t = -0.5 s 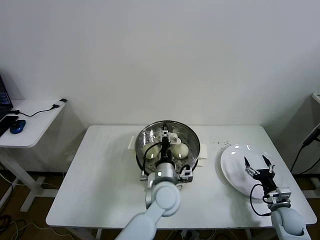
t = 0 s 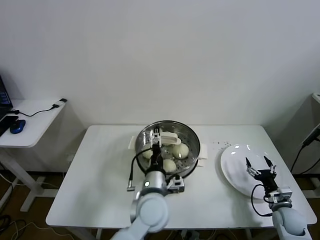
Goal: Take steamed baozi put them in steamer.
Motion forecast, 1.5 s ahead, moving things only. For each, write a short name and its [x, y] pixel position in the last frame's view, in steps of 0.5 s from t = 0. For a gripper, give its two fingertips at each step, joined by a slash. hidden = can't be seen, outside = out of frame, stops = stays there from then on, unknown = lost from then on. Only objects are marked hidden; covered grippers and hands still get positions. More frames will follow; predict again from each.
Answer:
robot's left gripper: [158, 125]/[159, 140] [132, 127]/[139, 142] [81, 143]/[103, 150] [71, 160]/[95, 161]

